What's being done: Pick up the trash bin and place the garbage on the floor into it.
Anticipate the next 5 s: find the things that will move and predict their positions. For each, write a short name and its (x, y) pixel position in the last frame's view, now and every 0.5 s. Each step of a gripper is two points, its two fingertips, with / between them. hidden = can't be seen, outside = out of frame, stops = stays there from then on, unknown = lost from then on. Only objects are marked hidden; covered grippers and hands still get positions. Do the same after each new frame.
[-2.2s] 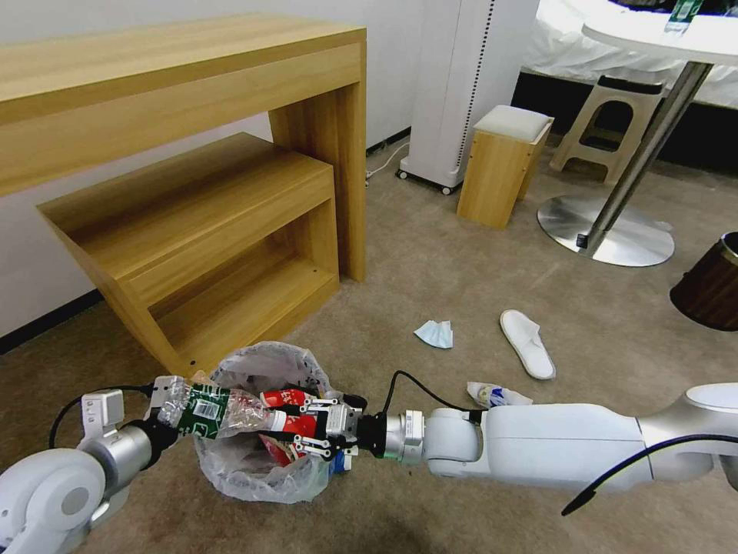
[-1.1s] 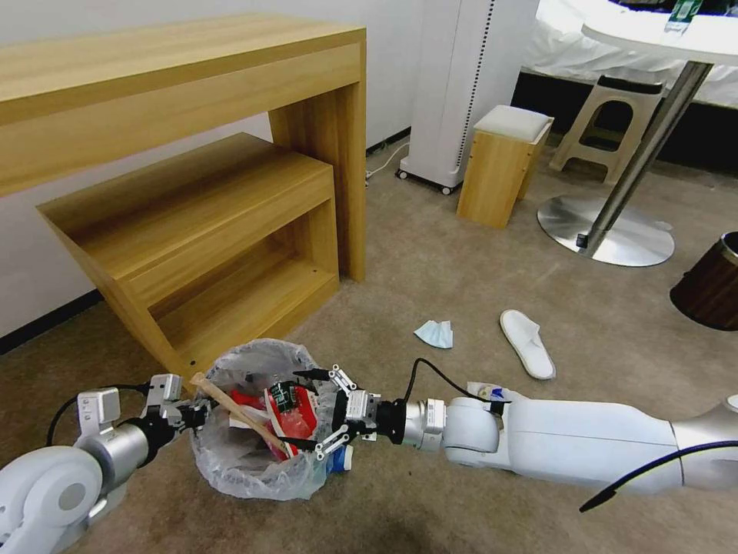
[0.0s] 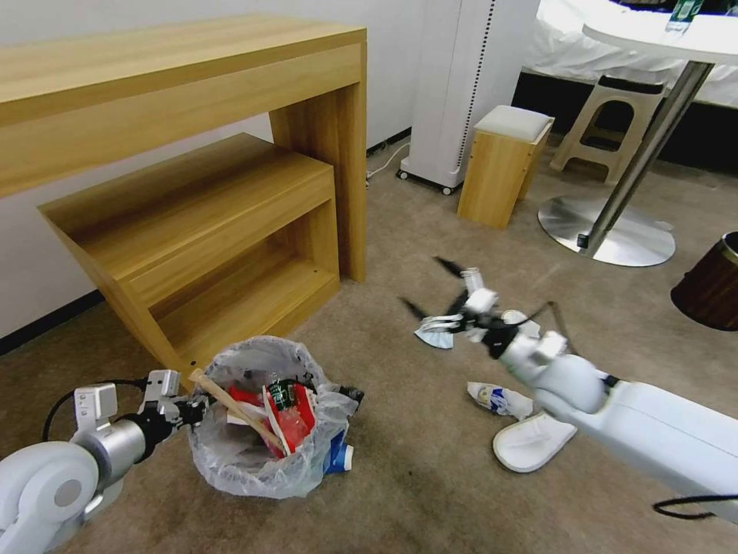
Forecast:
trash bin with plastic liner: (271, 417) (268, 413) (256, 408) (240, 405) (231, 412) (221, 419) (217, 424) (223, 428) stops
clear bottle with green label: (286, 410) (283, 406) (272, 401) (257, 399) (248, 402) (239, 406) (236, 410) (242, 414) stops
robot's left gripper: (222, 393)/(222, 393) (220, 388)/(220, 388) (206, 382)/(206, 382) (188, 385)/(189, 385) (172, 392)/(172, 392) (159, 399)/(159, 399) (156, 404)/(157, 404) (166, 408)/(166, 408) (172, 409)/(172, 409) stops
robot's right gripper: (430, 261)/(396, 301) (521, 240)/(478, 269) (554, 271)/(509, 296) (577, 293)/(531, 316) (581, 305)/(535, 328) (558, 335)/(516, 360) (532, 335)/(492, 361) (525, 335)/(486, 360) (516, 339)/(480, 364) (513, 337)/(477, 362) (508, 339)/(473, 365)

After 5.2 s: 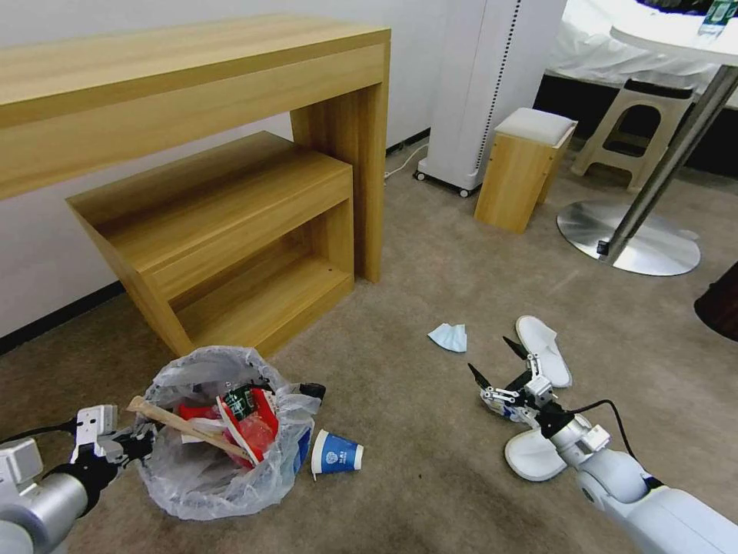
trash bin with plastic liner: (226, 432) (223, 433) (223, 428) (223, 427) (223, 426) (211, 431) (200, 435) (199, 433) (203, 431) stops
clear bottle with green label: (246, 418) (242, 418) (242, 413) (242, 412) (243, 411) (231, 416) (222, 419) (223, 417) (226, 415) stops
robot's left gripper: (170, 413)/(170, 413) (165, 414)/(165, 414) (165, 410)/(165, 410) (166, 409)/(166, 409) (167, 409)/(168, 409) (156, 411)/(156, 411) (140, 422)/(140, 422) (142, 416)/(142, 416) (144, 414)/(144, 414) stops
robot's right gripper: (504, 340)/(470, 366) (486, 344)/(454, 372) (455, 356)/(427, 388) (427, 377)/(404, 416) (409, 401)/(391, 446) (403, 413)/(387, 458) (402, 413)/(386, 457) (391, 423)/(376, 466) (382, 431)/(367, 474) (373, 434)/(358, 478) (364, 443)/(355, 469)

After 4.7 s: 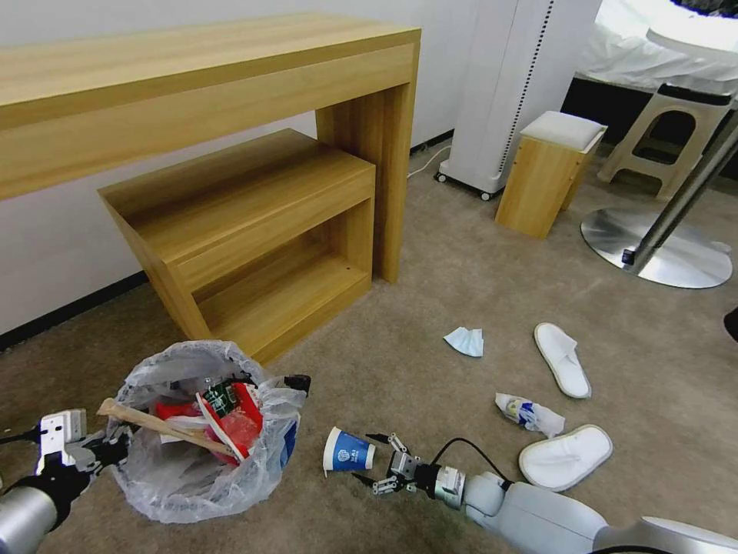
trash bin with plastic liner: (206, 432) (211, 429) (216, 429) (217, 430) (217, 429) (216, 428) (216, 427) (218, 426) (221, 427) (232, 434) (247, 445)
clear bottle with green label: (228, 414) (232, 412) (238, 412) (239, 413) (239, 411) (238, 410) (238, 410) (240, 409) (243, 410) (253, 416) (267, 429)
blue paper cup: (348, 451) (348, 451) (349, 450) (348, 451) (348, 451) (348, 451) (348, 452) (346, 454) (348, 450) (380, 439) (403, 426)
robot's left gripper: (146, 413)/(146, 413) (150, 411)/(150, 411) (156, 410)/(156, 410) (158, 411)/(158, 411) (158, 410)/(158, 410) (156, 408)/(157, 408) (156, 409)/(156, 408) (158, 407)/(159, 407) (161, 408)/(161, 408) (173, 413)/(173, 413) (186, 420)/(186, 420)
robot's right gripper: (368, 437)/(354, 476) (363, 447)/(357, 464) (367, 453)/(367, 454) (368, 449)/(366, 453) (372, 437)/(362, 464) (366, 437)/(352, 480) (365, 440)/(351, 483) (366, 449)/(358, 472) (364, 453)/(361, 462) (395, 445)/(394, 446) (414, 433)/(414, 434)

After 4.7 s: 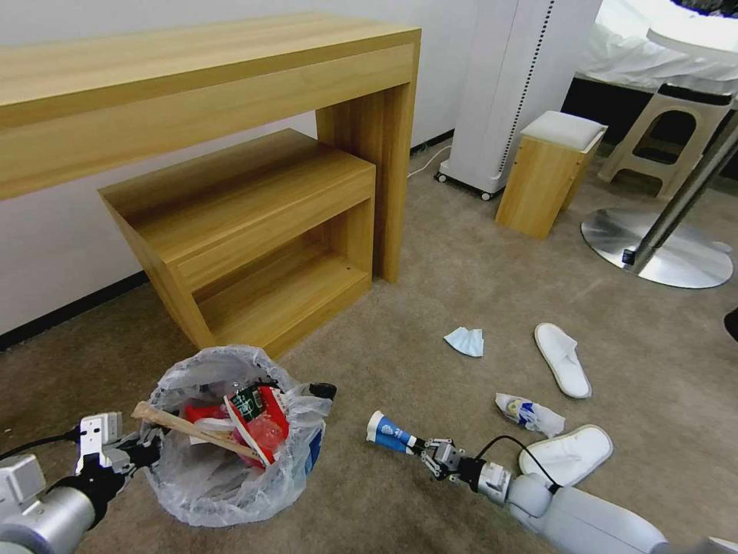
trash bin with plastic liner: (236, 435) (255, 451) (263, 452) (262, 440) (266, 433) (268, 446) (272, 446) (273, 444) (272, 439) (268, 433) (265, 428)
clear bottle with green label: (256, 419) (274, 435) (281, 436) (280, 425) (284, 419) (286, 429) (290, 432) (291, 430) (291, 425) (288, 420) (284, 415)
blue paper cup: (391, 434) (411, 421) (435, 402) (434, 375) (422, 332) (406, 314) (372, 303) (318, 302) (251, 307) (223, 357) (227, 385)
robot's left gripper: (177, 415)/(177, 415) (195, 426)/(196, 426) (206, 426)/(206, 426) (208, 414)/(208, 414) (209, 407)/(209, 407) (212, 412)/(212, 412) (217, 415)/(218, 415) (217, 415)/(217, 415) (217, 410)/(217, 410) (215, 407)/(215, 407) (213, 404)/(213, 404)
robot's right gripper: (404, 440)/(404, 441) (422, 430)/(421, 431) (448, 410)/(447, 412) (448, 387)/(447, 388) (437, 351)/(437, 353) (423, 327)/(422, 328) (398, 318)/(397, 319) (342, 313)/(341, 315) (284, 322)/(283, 324) (258, 354)/(257, 356) (256, 376)/(256, 378)

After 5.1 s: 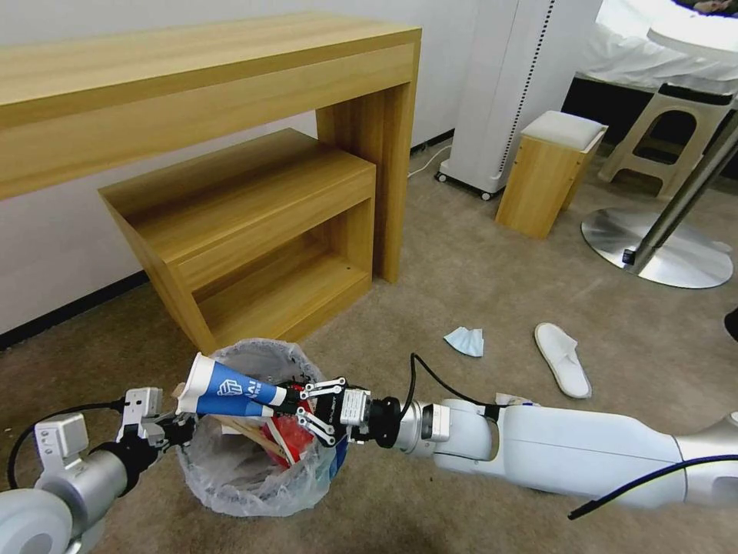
blue paper cup: (228, 390) (226, 404) (232, 421) (245, 440) (255, 454) (258, 449) stops
robot's right gripper: (257, 386)/(256, 388) (260, 401)/(256, 414) (268, 388)/(255, 440) (283, 367)/(263, 441) (331, 280)/(297, 338) (426, 245)/(384, 283) (550, 245)/(499, 266) (618, 283)/(561, 296) (622, 287)/(565, 300) stops

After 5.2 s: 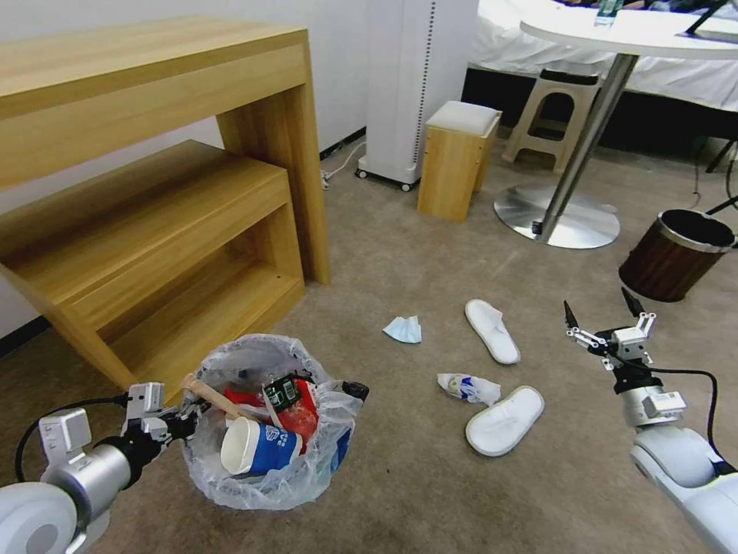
robot's right gripper: (622, 291)/(564, 304) (627, 293)/(568, 306) (625, 291)/(567, 305) (627, 285)/(567, 300) (641, 282)/(580, 295) (647, 280)/(584, 293) (652, 278)/(589, 292) (649, 279)/(586, 293) (643, 277)/(581, 292) (636, 280)/(575, 295) (622, 286)/(564, 300)

